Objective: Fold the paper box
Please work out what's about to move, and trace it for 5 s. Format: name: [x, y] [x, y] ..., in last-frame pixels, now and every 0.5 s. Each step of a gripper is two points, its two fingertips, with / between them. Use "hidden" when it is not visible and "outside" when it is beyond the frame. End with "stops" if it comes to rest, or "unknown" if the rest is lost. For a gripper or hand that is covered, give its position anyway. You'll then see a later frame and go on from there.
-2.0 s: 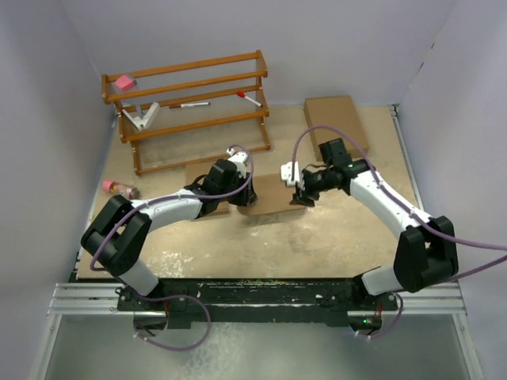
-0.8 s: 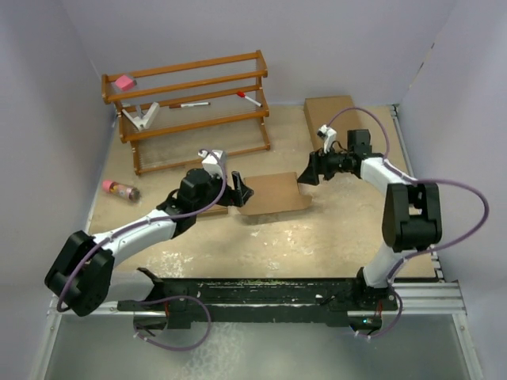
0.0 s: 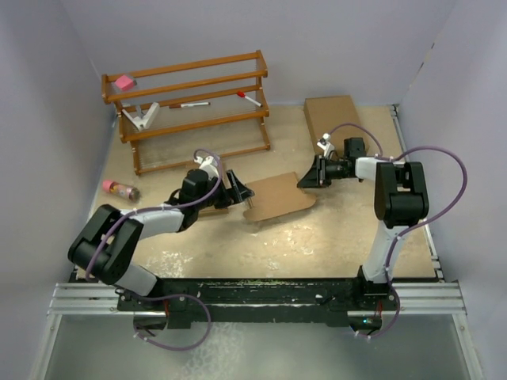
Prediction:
brown paper box: [278, 198] [281, 195] [281, 195] [282, 193] [283, 192] [284, 190] [280, 185] [277, 183] [276, 182] [274, 181] [267, 175]
robot's left gripper: [237, 197]/[253, 193] [245, 199]/[259, 191] [252, 200]/[264, 190] [256, 195]/[264, 188] [257, 196]/[264, 189] [258, 193]/[264, 184] [255, 191]/[261, 179] [253, 189]/[259, 177] [254, 190]/[260, 177] [253, 189]/[259, 176] [245, 182]/[254, 161]
robot's right gripper: [298, 185]/[301, 186] [302, 184]/[303, 185] [302, 184]/[303, 185] [302, 183]/[304, 184] [302, 184]/[306, 186] [319, 162]/[334, 145] [288, 203]/[293, 173] [276, 202]/[279, 175] [271, 200]/[273, 178] [271, 192]/[272, 181] [266, 187]/[269, 175]

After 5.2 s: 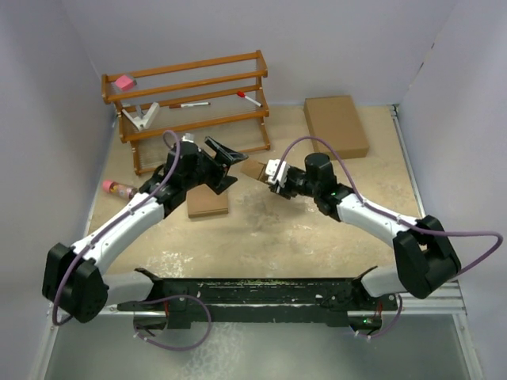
brown paper box: [264, 173] [265, 184] [265, 195] [266, 203] [268, 203] [270, 203] stops
robot's left gripper: [236, 177]/[246, 156] [218, 181]/[233, 170] [222, 203]/[241, 198] [229, 204]/[248, 199] [230, 200]/[249, 195] [234, 197]/[253, 193] [245, 195]/[259, 193] [249, 189]/[262, 189] [246, 185]/[262, 188] [230, 175]/[251, 183] [241, 187]/[257, 197]
robot's right gripper: [270, 185]/[274, 173] [269, 182]/[273, 174] [261, 197]/[263, 198] [263, 194]/[270, 196] [273, 191]/[287, 186] [287, 185]/[287, 185] [277, 199]/[277, 199] [285, 199]/[285, 198] [293, 180]/[298, 169] [296, 210]/[296, 181] [303, 221]/[297, 195]

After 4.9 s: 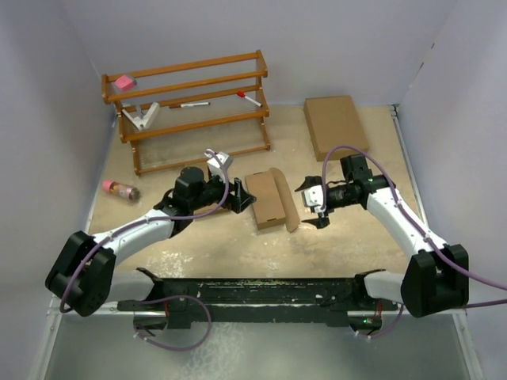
brown paper box: [271, 199] [272, 199] [275, 197] [279, 193] stops
robot's left gripper: [237, 187]/[255, 198] [247, 191]/[261, 194] [257, 191]/[269, 192] [257, 187]/[271, 190] [258, 191]/[271, 194] [259, 192]/[271, 194] stops
robot's right gripper: [302, 220]/[295, 192] [305, 222]/[298, 199] [302, 227]/[294, 208] [299, 231]/[292, 218] [295, 228]/[290, 220] [294, 225]/[293, 222] [295, 220]/[295, 220] [294, 213]/[294, 213] [290, 211]/[290, 211] [291, 210]/[291, 204] [307, 174]/[307, 174]

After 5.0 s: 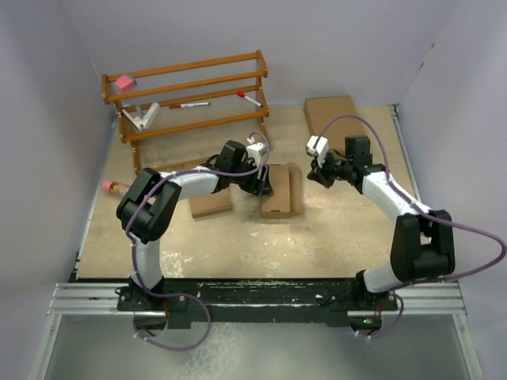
brown paper box: [280, 192] [278, 193] [278, 193] [281, 198] [282, 202] [272, 203] [267, 203] stops
robot's left gripper: [261, 189]/[272, 194] [255, 183]/[268, 190] [246, 218]/[255, 222] [256, 223]/[262, 225] [248, 213]/[253, 214] [250, 182]/[254, 183] [243, 170]/[251, 173] [257, 223]/[266, 239] [267, 239]/[271, 260] [278, 227]/[284, 243] [280, 231]/[284, 243]
robot's right gripper: [307, 176]/[307, 176] [298, 149]/[298, 149] [285, 162]/[285, 162] [289, 174]/[289, 174] [300, 185]/[300, 185] [295, 222]/[295, 222] [295, 219]/[295, 213] [294, 219]/[289, 193] [296, 208]/[297, 186] [291, 199]/[297, 186] [291, 199]/[298, 187]

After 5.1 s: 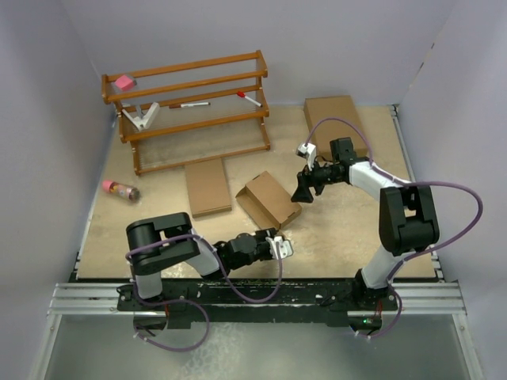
robot's left gripper: [280, 231]/[284, 242] [280, 232]/[282, 238] [280, 232]/[281, 233] [277, 228]/[277, 229] [276, 224]/[276, 225] [275, 222]/[275, 222] [275, 220]/[275, 220] stops

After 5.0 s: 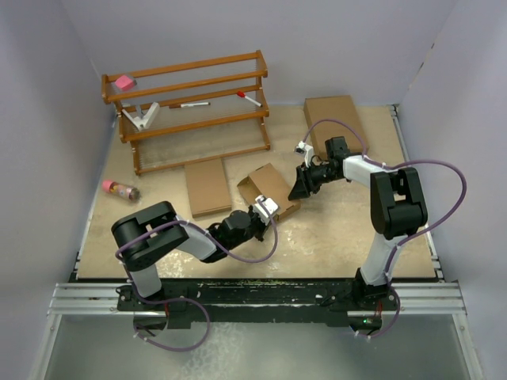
robot's left gripper: [274, 217]/[274, 217] [276, 216]/[276, 216] [273, 210]/[277, 214] [250, 195]/[268, 202] [246, 214]/[265, 209] [257, 210]/[274, 201] [265, 211]/[273, 205] [262, 214]/[274, 205] [238, 199]/[254, 186] [247, 186]/[254, 181] [244, 188]/[253, 183]

